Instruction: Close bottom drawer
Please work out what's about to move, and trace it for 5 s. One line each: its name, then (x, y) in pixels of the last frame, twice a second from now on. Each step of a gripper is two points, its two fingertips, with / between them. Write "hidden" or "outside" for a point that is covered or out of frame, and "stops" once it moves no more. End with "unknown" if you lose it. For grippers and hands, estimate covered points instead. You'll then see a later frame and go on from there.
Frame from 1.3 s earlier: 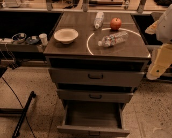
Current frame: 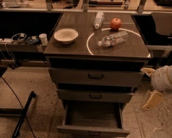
robot gripper with yellow fingers: (141, 70)/(142, 109) (134, 85)/(136, 120) (127, 100)/(129, 131) (119, 109)/(121, 137) (112, 105)/(111, 132) (105, 103)/(101, 130) (101, 109)/(96, 135) (102, 114)/(99, 134) (103, 121)/(102, 131) (106, 127)/(105, 131) (105, 133)/(105, 134)

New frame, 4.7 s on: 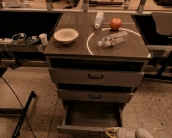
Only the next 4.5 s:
grey drawer with black handle: (93, 119) (93, 119) (93, 119) (93, 117) (94, 113) (94, 110) (94, 108) (94, 106) (94, 105) (94, 105)
robot gripper with yellow fingers: (107, 129)/(106, 132) (105, 133)/(104, 135) (103, 134)/(103, 135) (103, 130)/(102, 131) (102, 123)/(102, 125) (102, 119)/(102, 120) (102, 117)/(102, 118) (102, 113)/(102, 115) (103, 111)/(102, 112) (105, 112)/(104, 113)

